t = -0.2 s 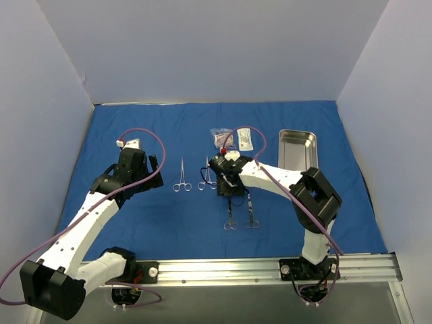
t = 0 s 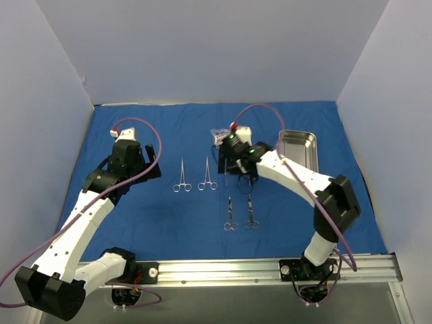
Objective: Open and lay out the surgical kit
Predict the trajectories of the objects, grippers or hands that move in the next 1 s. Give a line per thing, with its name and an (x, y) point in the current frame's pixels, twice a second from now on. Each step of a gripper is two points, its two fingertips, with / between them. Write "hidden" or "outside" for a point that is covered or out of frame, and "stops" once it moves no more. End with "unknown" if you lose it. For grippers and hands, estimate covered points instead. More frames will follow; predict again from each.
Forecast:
robot's left gripper: (134, 174)/(158, 168) (102, 142)/(131, 134) (33, 145)/(71, 133)
robot's right gripper: (225, 169)/(240, 170) (308, 110)/(335, 121) (387, 106)/(428, 124)

